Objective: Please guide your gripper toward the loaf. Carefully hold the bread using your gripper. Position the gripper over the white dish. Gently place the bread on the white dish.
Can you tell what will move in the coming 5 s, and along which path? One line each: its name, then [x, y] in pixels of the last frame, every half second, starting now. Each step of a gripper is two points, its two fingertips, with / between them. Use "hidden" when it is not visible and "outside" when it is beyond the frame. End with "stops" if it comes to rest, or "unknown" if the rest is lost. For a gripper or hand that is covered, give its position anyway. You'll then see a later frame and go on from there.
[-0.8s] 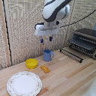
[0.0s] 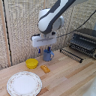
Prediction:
small orange bread loaf: [45, 69] [45, 69] [45, 69] [45, 69] [45, 69] [45, 67] [44, 65] [40, 60] [35, 61] [30, 70] [27, 79]
gripper: [49, 50]/[41, 52] [49, 57]/[41, 59] [49, 64]/[42, 66] [50, 67]/[42, 69] [50, 68]/[43, 71] [49, 69]/[44, 71] [48, 64]/[43, 66] [45, 55]/[40, 57] [39, 58]/[34, 60] [33, 69]/[27, 73] [31, 77]/[25, 81]

